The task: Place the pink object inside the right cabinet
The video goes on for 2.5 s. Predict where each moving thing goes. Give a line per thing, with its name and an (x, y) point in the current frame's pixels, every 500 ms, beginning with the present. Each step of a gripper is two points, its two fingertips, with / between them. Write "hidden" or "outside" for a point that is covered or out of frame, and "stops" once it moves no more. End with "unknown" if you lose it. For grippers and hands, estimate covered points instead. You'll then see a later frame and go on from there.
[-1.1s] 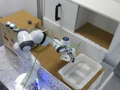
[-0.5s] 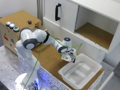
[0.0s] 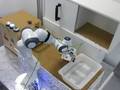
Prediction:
pink block: (68, 60) (69, 56) (71, 48) (77, 42) (83, 36) (87, 33)
gripper: (70, 58)/(68, 58) (71, 55)/(68, 54) (72, 48)/(70, 47) (79, 37)/(76, 36) (86, 32)/(84, 30) (90, 33)/(88, 32)

